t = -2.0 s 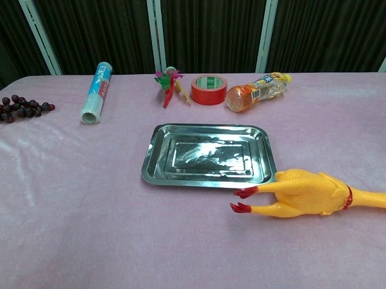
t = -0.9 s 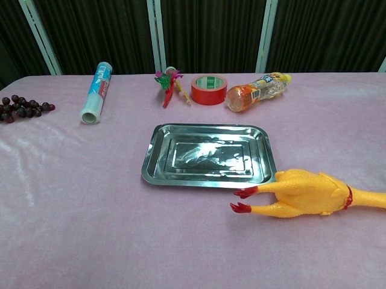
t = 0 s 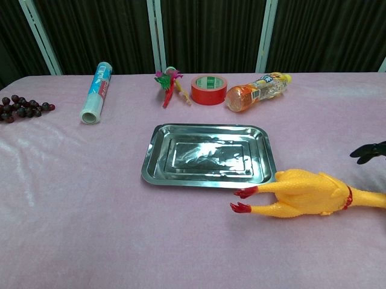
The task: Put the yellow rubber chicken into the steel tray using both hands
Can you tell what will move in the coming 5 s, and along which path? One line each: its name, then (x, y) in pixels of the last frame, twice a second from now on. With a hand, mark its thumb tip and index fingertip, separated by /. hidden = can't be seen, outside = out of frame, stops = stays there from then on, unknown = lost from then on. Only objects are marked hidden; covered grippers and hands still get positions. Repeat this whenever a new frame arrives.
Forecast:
yellow rubber chicken: (328, 195) (328, 195) (328, 196) (320, 190) (320, 181) (320, 154) (307, 130) (294, 125) (284, 126) (273, 127) (270, 123)
left robot hand: outside outside outside outside outside (34, 133)/(68, 59) (115, 132)/(152, 57) (189, 132)/(217, 65) (242, 131)/(258, 74) (258, 122)/(265, 94) (264, 113)/(267, 93)
right robot hand: (385, 206)/(351, 155) (373, 210)/(342, 169) (371, 210)/(350, 183) (362, 205)/(353, 185) (369, 190)/(362, 172) (374, 164)/(365, 145) (361, 145)/(353, 123) (348, 141)/(340, 118) (340, 142)/(331, 119) (332, 145)/(323, 120) (330, 144)/(321, 118)

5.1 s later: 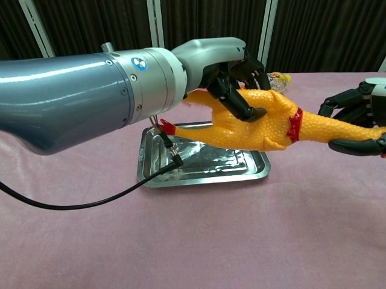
yellow rubber chicken: (270, 122) (274, 118) (272, 114) (274, 112) (274, 108) (274, 107) (276, 109) (276, 109) (278, 107) (280, 108) (285, 101)
left robot hand: (265, 111)/(267, 92) (266, 127)/(271, 73) (262, 120)/(265, 86) (267, 114)/(263, 83) (266, 109)/(264, 66) (265, 107)/(264, 61) (262, 119)/(263, 64) (259, 122)/(260, 71) (261, 115)/(257, 77) (260, 122)/(258, 62) (246, 112)/(248, 45)
right robot hand: (329, 144)/(321, 117) (331, 138)/(324, 112) (331, 133)/(324, 108) (333, 132)/(326, 105) (333, 129)/(327, 103) (333, 129)/(327, 102) (333, 128)/(327, 103) (333, 127)/(327, 102) (335, 126)/(329, 101) (336, 125)/(330, 100) (339, 123)/(334, 98)

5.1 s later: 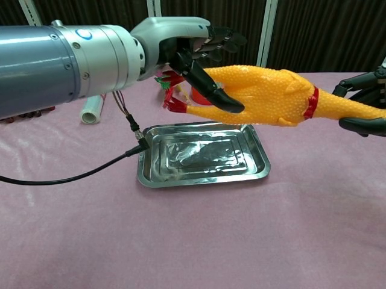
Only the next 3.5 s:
yellow rubber chicken: (286, 99) (267, 101) (223, 118) (202, 131) (204, 137) (208, 139) (206, 150) (206, 149)
left robot hand: (243, 108)/(245, 42) (161, 87)/(171, 13) (96, 85)/(110, 11) (77, 96)/(92, 24) (76, 99)/(90, 29) (73, 95)/(86, 25) (58, 91)/(71, 20) outside
right robot hand: (340, 122)/(335, 97) (315, 120)/(313, 98) (266, 129)/(264, 111) (242, 138)/(241, 122) (242, 143)/(240, 124) (248, 143)/(236, 105) (264, 128)/(251, 74) outside

